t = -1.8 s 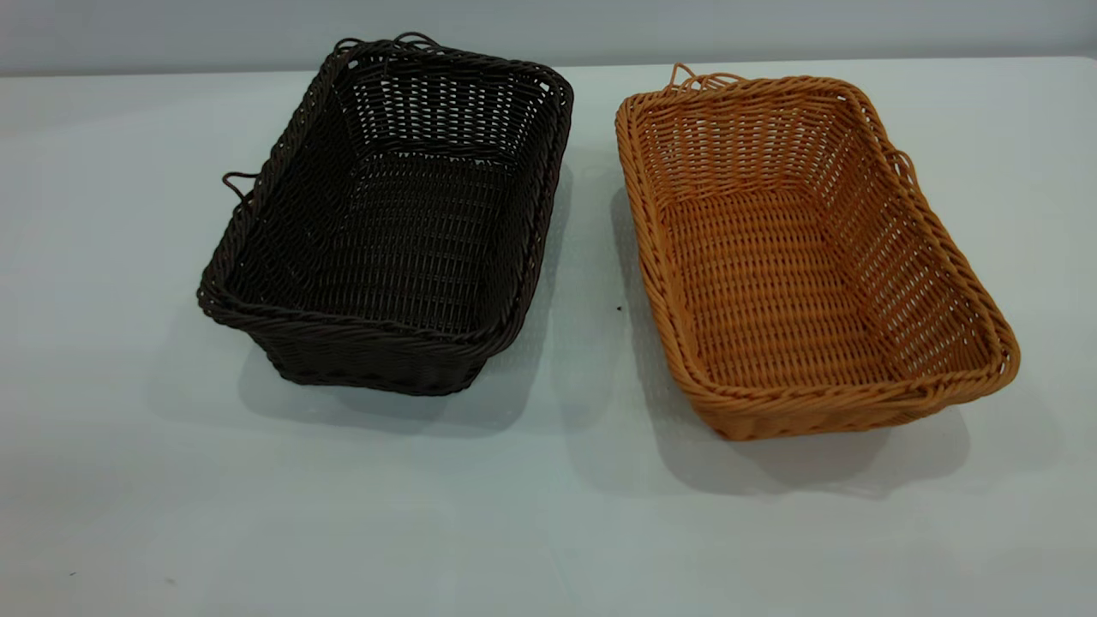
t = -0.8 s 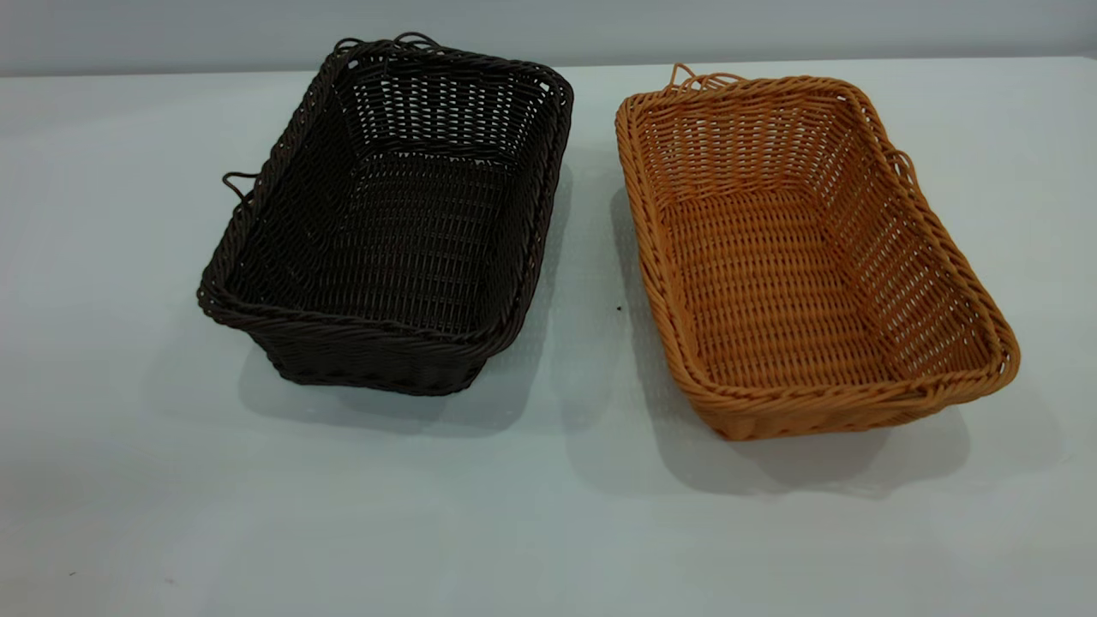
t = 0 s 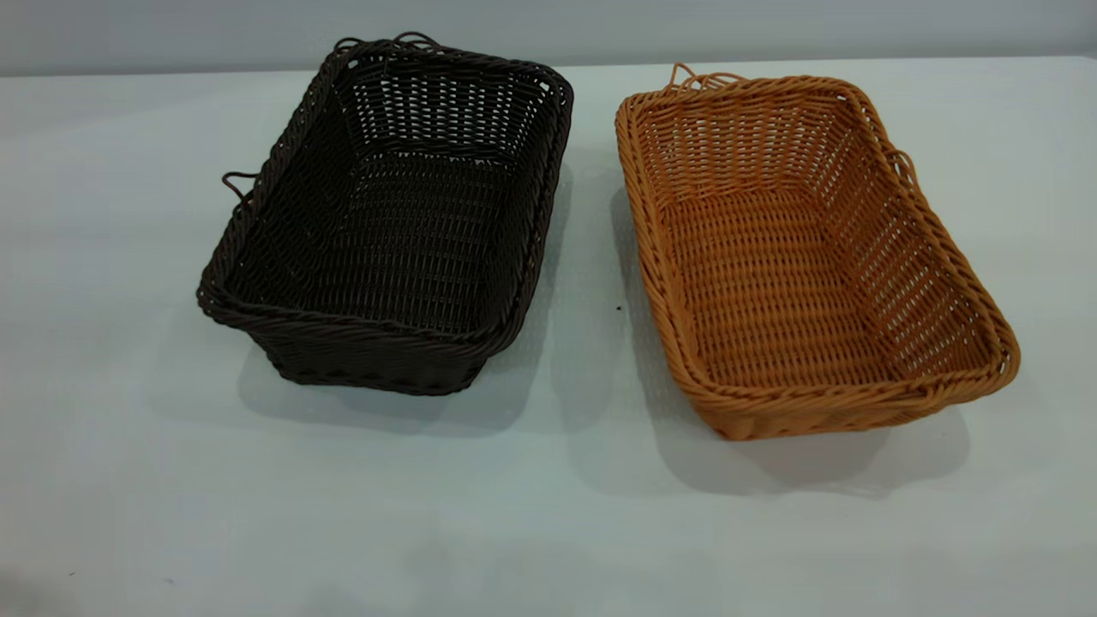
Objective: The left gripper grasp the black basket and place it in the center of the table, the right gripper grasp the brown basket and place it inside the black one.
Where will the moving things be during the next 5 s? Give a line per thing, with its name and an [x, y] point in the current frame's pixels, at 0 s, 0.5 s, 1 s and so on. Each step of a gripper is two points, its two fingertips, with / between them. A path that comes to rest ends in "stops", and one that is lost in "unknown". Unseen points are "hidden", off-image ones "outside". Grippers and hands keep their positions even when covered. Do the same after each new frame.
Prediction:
black wicker basket: [394, 218] [394, 218] [394, 218] [394, 218] [394, 218] [396, 226] [390, 235] [416, 256] [459, 278] [477, 284] [478, 277]
brown wicker basket: [800, 257] [800, 257] [800, 257] [799, 254] [799, 254] [799, 253] [818, 210] [855, 91] [866, 9] hidden hidden
robot's left gripper: outside outside outside [28, 17]/[101, 6] [232, 79]/[290, 78] [314, 167]/[358, 172] [337, 161]/[345, 163] [394, 132]/[399, 139] [512, 135]/[513, 145] [547, 129]/[547, 149] [557, 27]/[563, 86]
robot's right gripper: outside [889, 194]/[953, 321] [750, 331]/[790, 423] [783, 376]/[816, 446] [793, 400]/[826, 468] [797, 402]/[829, 466] [825, 376]/[833, 393] [920, 92]/[927, 111] outside outside outside

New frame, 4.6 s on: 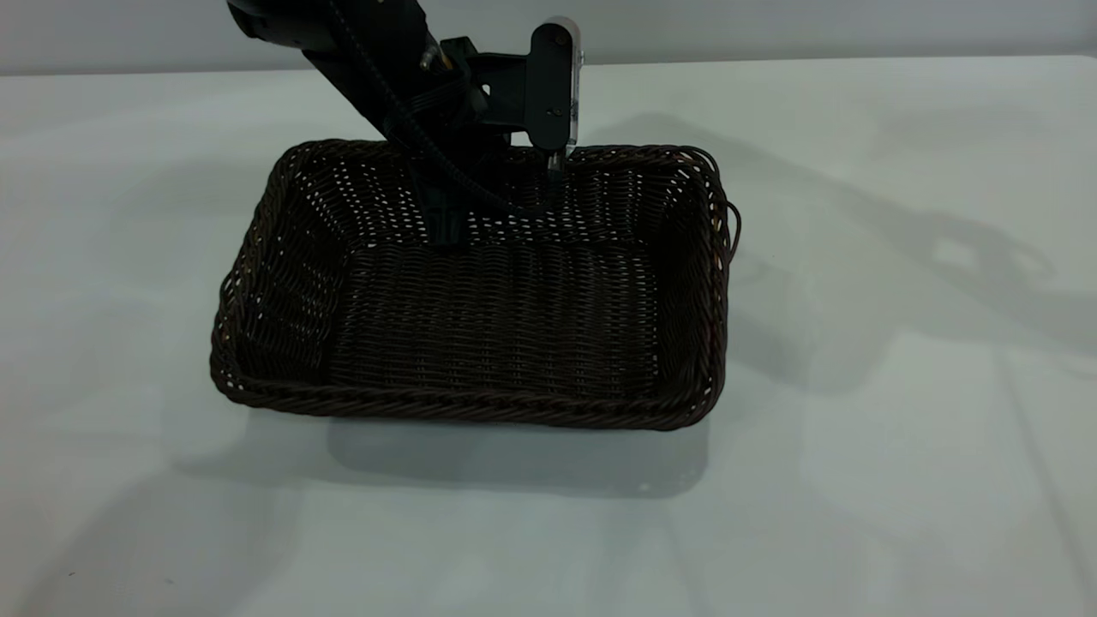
black wicker basket: [478, 284] [478, 276] [478, 276] [480, 277] [482, 277] [496, 282] [524, 293] stops
brown wicker basket: hidden hidden hidden hidden hidden [483, 230] [526, 243] stops
robot's left gripper: [547, 127]/[548, 151] outside/[562, 58] outside outside outside outside outside outside outside outside outside
robot's right gripper: outside outside outside [621, 167]/[637, 174] [657, 264]/[672, 269] [650, 260]/[715, 273] [724, 175]/[795, 173] outside outside outside outside

